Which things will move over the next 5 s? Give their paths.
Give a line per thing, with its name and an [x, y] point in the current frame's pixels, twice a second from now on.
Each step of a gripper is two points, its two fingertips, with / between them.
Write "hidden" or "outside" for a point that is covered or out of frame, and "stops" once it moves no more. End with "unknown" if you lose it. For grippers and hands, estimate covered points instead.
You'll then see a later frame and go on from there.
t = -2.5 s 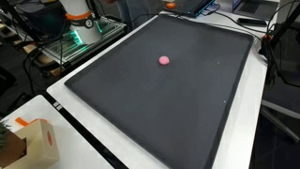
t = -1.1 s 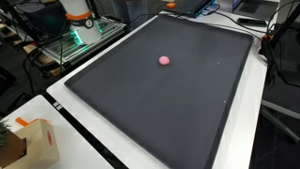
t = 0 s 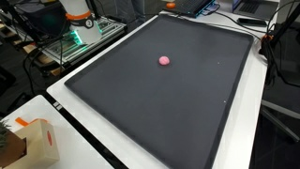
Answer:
white dough scraper: hidden [140, 1] [152, 2] [153, 2] [158, 1] [174, 5] [174, 19] [175, 29] [176, 36] [179, 38] [181, 38]
gripper: outside outside [154, 6]/[154, 6] [154, 6]/[155, 6] [159, 3]/[159, 3] [177, 8]/[177, 8] [174, 26]/[174, 25] [176, 34]/[176, 34] [176, 41]/[176, 41] [179, 44]/[178, 43] [180, 44]/[179, 43]

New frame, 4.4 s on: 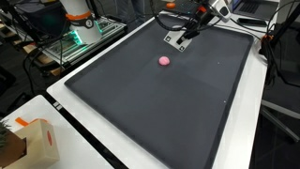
white dough scraper: [178, 38] [180, 38] [182, 41] [185, 46] [187, 52] [180, 55] [179, 56] [174, 59] [167, 64] [160, 66] [156, 66]
gripper: [178, 43]/[178, 43] [179, 44]/[179, 43] [181, 44]/[181, 44] [184, 50]/[184, 49] [186, 57]/[186, 57] [178, 60]/[179, 59] [178, 60]/[178, 60] [172, 65]/[173, 64] [169, 69]/[170, 69] [160, 65]/[160, 65] [156, 67]/[157, 67]

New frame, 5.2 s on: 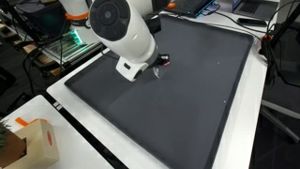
white dough scraper: [155, 66] [153, 64] [150, 62] [151, 60] [153, 53] [154, 40] [156, 26] [161, 19] [167, 13] [166, 26] [169, 42]
gripper: [155, 66]/[156, 66] [154, 64]/[154, 64] [152, 63]/[152, 63] [152, 61]/[152, 61] [153, 55]/[154, 55] [154, 44]/[154, 44] [156, 31]/[156, 31] [165, 21]/[166, 21] [168, 19]/[168, 19] [166, 31]/[167, 31] [169, 47]/[169, 47]

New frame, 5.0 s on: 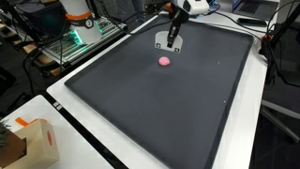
white dough scraper: [169, 42] [170, 51] [167, 54] [166, 56] [165, 56] [163, 56] [160, 57] [160, 57] [163, 56] [166, 55] [166, 55]
gripper: [169, 47]/[169, 47] [170, 56]/[170, 55] [168, 58]/[168, 58] [167, 60]/[167, 59] [167, 60]/[167, 60] [163, 60]/[163, 60] [160, 60]/[160, 60] [160, 60]/[161, 60] [163, 59]/[163, 58] [167, 58]/[167, 58] [167, 59]/[167, 58]

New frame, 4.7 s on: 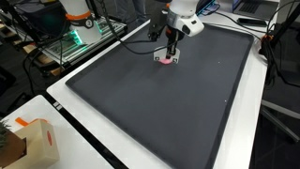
white dough scraper: [167, 55] [166, 55] [161, 55] [154, 56] [147, 56] [142, 56] [142, 54] [150, 43] [157, 34] [159, 32] [164, 25]
pink play dough: [165, 60] [165, 60] [163, 61] [159, 61] [156, 62] stops
gripper: [168, 58]/[168, 58] [166, 59]/[166, 58] [162, 59]/[162, 59] [155, 60]/[155, 60] [146, 62]/[147, 61] [143, 62]/[144, 61] [144, 59]/[144, 58] [152, 49]/[152, 48] [158, 39]/[158, 39] [160, 38]/[161, 37] [165, 31]/[165, 31]

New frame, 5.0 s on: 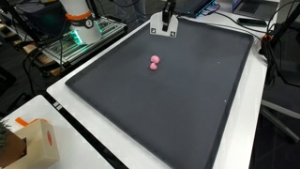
white dough scraper: [164, 25] [163, 28] [165, 29] [169, 32] [170, 38] [171, 40] [171, 41] [170, 46] [169, 52] [164, 59] hidden
gripper: [165, 31]/[165, 31] [163, 33]/[163, 33] [165, 33]/[165, 33] [168, 37]/[168, 37] [170, 43]/[170, 43] [170, 46]/[170, 45] [170, 46]/[170, 46] [170, 51]/[170, 51] [168, 57]/[168, 56] [163, 64]/[164, 64] [157, 69]/[158, 69]

